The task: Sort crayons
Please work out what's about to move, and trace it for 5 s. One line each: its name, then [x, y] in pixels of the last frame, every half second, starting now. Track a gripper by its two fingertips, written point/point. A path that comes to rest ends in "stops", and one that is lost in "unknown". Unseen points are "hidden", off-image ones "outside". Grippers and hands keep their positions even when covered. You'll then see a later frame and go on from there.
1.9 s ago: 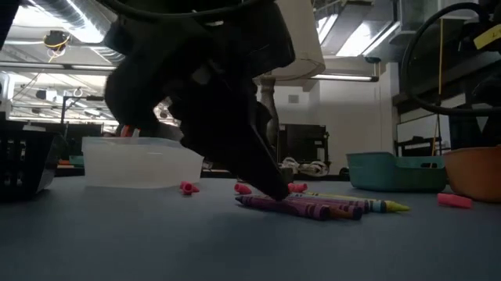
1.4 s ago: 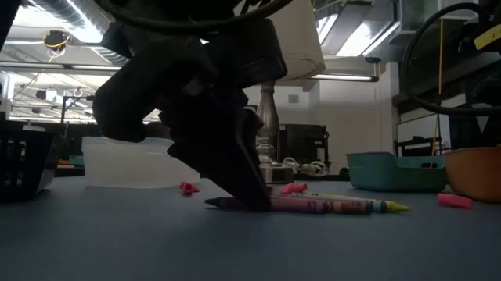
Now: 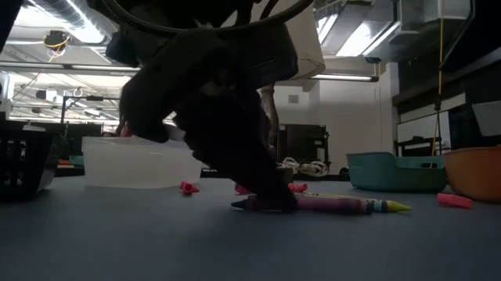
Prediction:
purple crayon: [297, 205] [363, 128] [356, 92] hidden hidden hidden hidden hidden hidden hidden hidden
robot's left gripper: [291, 207]/[291, 207] [365, 124]/[365, 124] [357, 92]/[358, 91] [378, 99]/[379, 99] [381, 125]/[387, 123] [384, 135]/[390, 132] [348, 103]/[352, 95] [275, 113]/[273, 106] [262, 135]/[258, 133] [266, 186]/[264, 187] [255, 208]/[251, 210]
robot's right gripper: [447, 67]/[448, 63] [427, 22]/[425, 19] outside [424, 11]/[421, 12] [422, 13]/[419, 15] [418, 13]/[415, 18] [416, 44]/[414, 51] [380, 63]/[382, 70] [358, 91]/[362, 95] [356, 113]/[360, 115] [354, 113]/[359, 115]

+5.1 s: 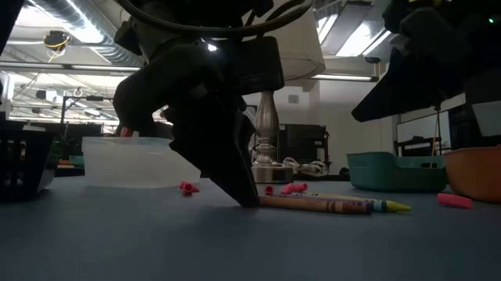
brown crayon: [309, 204] [304, 202] [267, 153] [230, 103] hidden hidden hidden hidden hidden hidden hidden
yellow crayon: [355, 201] [354, 197] [348, 195] [343, 193] [343, 193] [343, 193] [343, 193] [343, 193] [343, 193] [343, 193] [343, 131]
purple crayon: [322, 201] [320, 198] [316, 197] [312, 196] stops
robot's left gripper: [256, 207]/[252, 209] [253, 209]/[252, 210] [244, 193]/[243, 193] [206, 102]/[206, 102] [144, 129]/[144, 129] [141, 139]/[144, 141] [171, 135]/[175, 135] [179, 129]/[183, 129] [201, 110]/[205, 107] [207, 87]/[211, 81] [219, 72]/[224, 66]
robot's right gripper: [354, 113]/[359, 115] [354, 113]/[359, 115] [354, 112]/[358, 115] [353, 111]/[357, 114] [347, 115]/[352, 117] [333, 139]/[338, 140] [324, 151]/[325, 152] [332, 195]/[332, 193] [333, 197]/[333, 196] [332, 196]/[332, 196] [322, 139]/[322, 140]

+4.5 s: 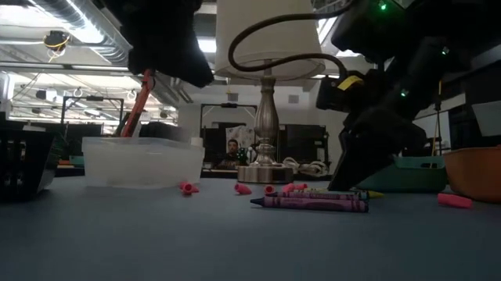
yellow crayon: [343, 193] [343, 131] [375, 91] [444, 101] [476, 125] hidden hidden hidden hidden hidden hidden
robot's left gripper: [207, 87]/[211, 81] [219, 72]/[224, 66] [220, 76]/[225, 71] [220, 76]/[225, 70] [219, 77]/[224, 71] [219, 77]/[224, 72] [219, 77]/[223, 72] [215, 80]/[220, 73] [233, 64]/[237, 56] [295, 100]/[300, 91] [282, 196]/[285, 197]
robot's right gripper: [332, 196]/[332, 196] [322, 139]/[322, 140] [354, 78]/[355, 79] [433, 93]/[434, 93] [486, 136]/[487, 136] [499, 155]/[499, 155] [499, 156]/[499, 156] [499, 156]/outside [497, 156]/outside [488, 152]/[493, 153] [487, 151]/[493, 154]

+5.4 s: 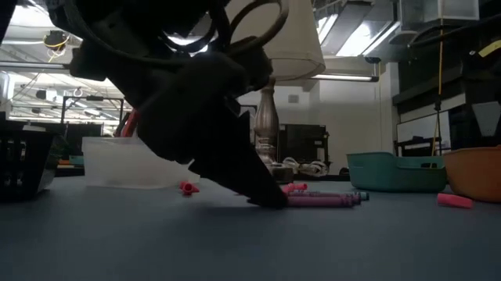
purple crayon: [301, 201] [310, 189] [321, 173] [346, 99] [369, 27] hidden hidden [357, 5] [355, 10] [359, 56] [367, 105]
robot's left gripper: [279, 205]/[282, 207] [277, 209]/[278, 209] [308, 177]/[309, 177] [350, 96]/[351, 95] [359, 35]/[359, 34] [356, 1]/outside outside outside [351, 11]/[353, 8] [345, 58]/[353, 49] [337, 106]/[345, 101]
robot's right gripper: [498, 156]/outside outside [483, 63]/[474, 77] [451, 26]/[440, 45] [422, 10]/[416, 28] outside/[390, 2] outside outside outside [350, 36]/[350, 37] [359, 97]/[360, 97]

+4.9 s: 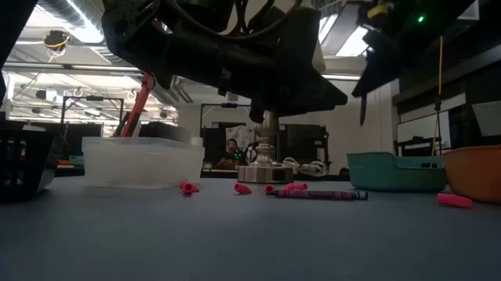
purple crayon: [364, 101] [377, 120] [377, 120] hidden hidden hidden hidden hidden hidden hidden hidden
purple crayon: [310, 195] [310, 195] [310, 195] [310, 195] [310, 195] [310, 195] [310, 195] [310, 195] [310, 195] [318, 192] [344, 154]
robot's left gripper: [338, 102]/[346, 97] [337, 108]/[345, 103] [337, 109]/[345, 104] [325, 153]/[331, 151] [304, 182]/[309, 182] [286, 199]/[290, 201] [286, 200]/[289, 202] [286, 200]/[289, 202] [286, 200]/[289, 202] [292, 198]/[292, 198] [330, 155]/[330, 155]
robot's right gripper: [356, 90]/[357, 90] [369, 113]/[370, 113] [369, 114]/[370, 113] [369, 114]/[370, 113] [367, 114]/[372, 113] [361, 113]/[366, 113] [353, 99]/[356, 103] [374, 68]/[374, 76] [383, 86]/[382, 94] [383, 87]/[382, 95] [378, 90]/[374, 102]

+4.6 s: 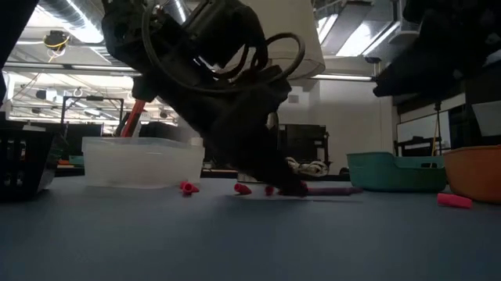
purple crayon: [319, 191] [350, 144] [359, 126] [362, 115] [364, 108] [364, 108] [366, 90] [375, 109] [386, 133] [401, 140] [401, 140]
robot's left gripper: [301, 191]/[301, 192] [334, 147]/[334, 147] [346, 127]/[346, 127] [346, 125]/[347, 125] [353, 111]/[353, 111] [351, 113]/[352, 111] [349, 113]/[353, 109] [345, 119]/[352, 111] [344, 120]/[352, 113] [344, 121]/[351, 114] [321, 152]/[328, 151]
robot's right gripper: [379, 81]/[378, 90] [381, 99]/[377, 109] [378, 102]/[372, 108] [382, 106]/[374, 110] [384, 107]/[376, 111] [381, 109]/[380, 110] [375, 98]/[375, 98] [377, 82]/[377, 83] [387, 136]/[388, 135] [399, 145]/[399, 144] [399, 145]/[399, 144]

